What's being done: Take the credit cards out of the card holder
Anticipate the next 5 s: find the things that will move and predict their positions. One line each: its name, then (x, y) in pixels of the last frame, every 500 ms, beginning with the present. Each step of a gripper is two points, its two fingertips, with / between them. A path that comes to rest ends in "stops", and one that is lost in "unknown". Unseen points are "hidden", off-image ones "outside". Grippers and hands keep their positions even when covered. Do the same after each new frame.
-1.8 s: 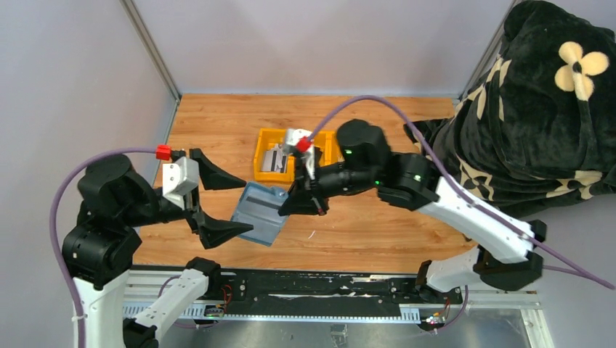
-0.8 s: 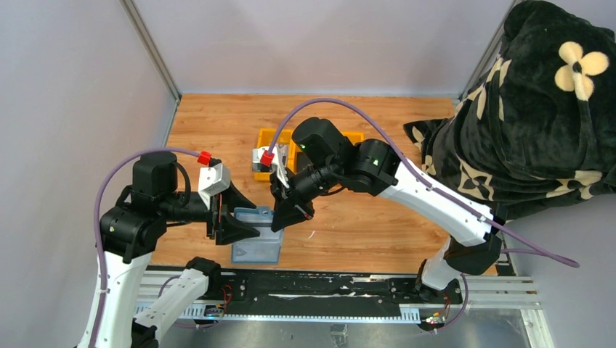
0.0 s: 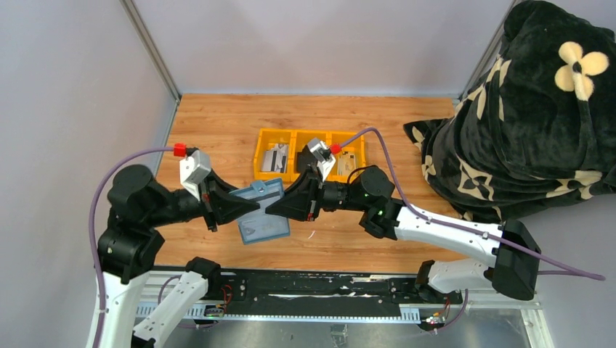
blue card holder: (261, 211) (273, 220) (285, 227) (293, 223) (301, 219) (294, 219) (286, 219) (280, 209) (276, 191) (273, 181) (270, 176)
grey credit card with black stripe: (260, 201) (265, 212) (270, 222) (278, 219) (286, 216) (280, 214) (273, 214) (269, 204) (267, 188) (266, 178) (264, 174)
robot's left gripper: (260, 200)/(261, 202) (259, 194)/(263, 209) (263, 201)/(265, 216) (259, 200)/(264, 232) (243, 179)/(257, 212) (257, 203)/(259, 234) (260, 205)/(262, 215) (262, 208)/(262, 210) (260, 189)/(260, 189) (258, 175)/(259, 175) (259, 172)/(259, 172)
robot's right gripper: (265, 208)/(265, 206) (265, 197)/(265, 196) (282, 223)/(282, 223) (284, 221)/(284, 220) (300, 218)/(300, 216) (284, 216)/(284, 215) (279, 217)/(279, 216) (278, 217)/(278, 216) (298, 189)/(304, 173) (274, 188)/(278, 181) (272, 185)/(275, 179)

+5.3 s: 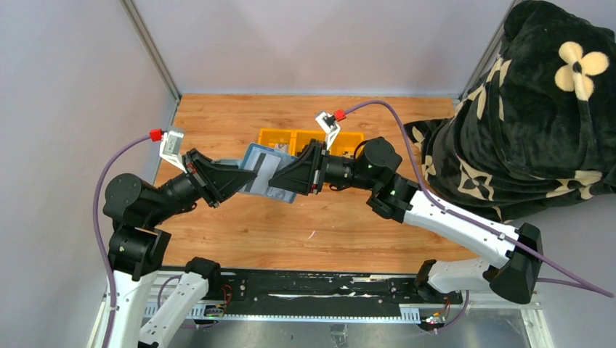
blue card holder: (269, 173) (269, 174) (269, 175) (267, 176) (268, 178) (276, 193) (280, 206) (278, 208) (279, 208) (276, 198) (274, 185)
grey credit card with black stripe: (263, 171) (264, 172) (265, 173) (264, 174) (264, 176) (268, 189) (270, 201) (268, 203) (266, 205) (265, 198) (267, 185)
robot's left gripper: (256, 171)/(257, 171) (255, 171)/(257, 174) (258, 173)/(259, 175) (254, 170)/(255, 172) (257, 174)/(258, 177) (264, 192)/(264, 194) (264, 195)/(264, 197) (266, 200)/(266, 208) (266, 211)/(266, 212) (266, 195)/(266, 195) (268, 183)/(269, 183)
robot's right gripper: (268, 182)/(269, 178) (266, 179)/(266, 179) (271, 187)/(270, 181) (260, 179)/(260, 178) (268, 183)/(268, 183) (299, 183)/(304, 162) (276, 194)/(278, 177) (268, 193)/(268, 193) (266, 203)/(266, 199) (301, 186)/(302, 167) (284, 210)/(284, 199)

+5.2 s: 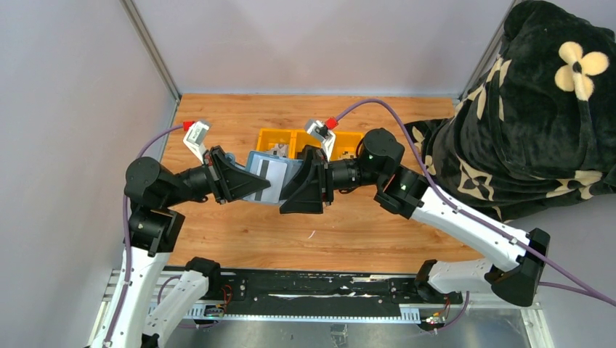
blue card holder: (272, 179) (267, 177) (263, 175) (263, 176) (266, 177) (266, 178) (267, 180) (263, 177) (258, 173) (262, 190) (267, 208)
grey credit card with black stripe: (269, 180) (265, 177) (263, 175) (265, 175) (267, 177) (267, 178) (276, 183) (297, 226) (319, 273) (340, 270) (362, 261)
robot's left gripper: (270, 182)/(270, 182) (266, 179)/(266, 180) (260, 175)/(261, 178) (263, 178)/(264, 179) (264, 178)/(265, 179) (262, 176)/(263, 179) (262, 177)/(263, 179) (261, 176)/(261, 178) (259, 175)/(259, 178) (259, 177)/(260, 179) (263, 202)/(264, 204)
robot's right gripper: (280, 208)/(278, 196) (274, 201)/(273, 191) (260, 189)/(261, 188) (266, 196)/(266, 196) (269, 198)/(269, 190) (268, 188)/(268, 188) (277, 191)/(277, 191) (270, 195)/(270, 192) (266, 189)/(266, 189) (286, 183)/(287, 180) (293, 198)/(301, 176)

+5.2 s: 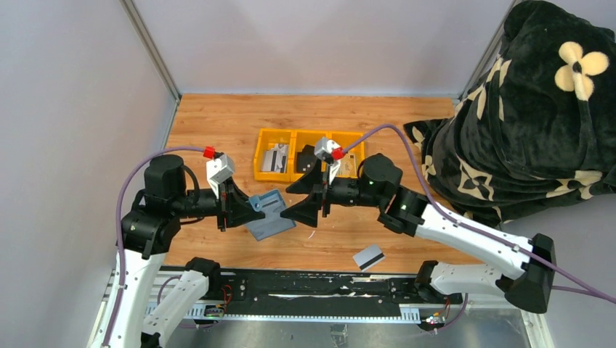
robot's left gripper: (265, 211)/(265, 213) (270, 210)/(270, 212) (279, 221)/(280, 223) (270, 215)/(270, 217) (263, 201)/(265, 210) (260, 216)/(260, 230) (242, 170)/(254, 193) (211, 179)/(234, 186) (206, 173)/(230, 174) (215, 173)/(241, 174) (211, 163)/(238, 164)
robot's right gripper: (281, 213)/(285, 190) (280, 216)/(285, 195) (313, 178)/(326, 166) (320, 169)/(334, 162) (321, 168)/(336, 162) (325, 170)/(341, 164) (344, 161)/(366, 158) (399, 175)/(426, 177) (428, 182)/(453, 191) (412, 185)/(437, 189) (410, 172)/(436, 175)

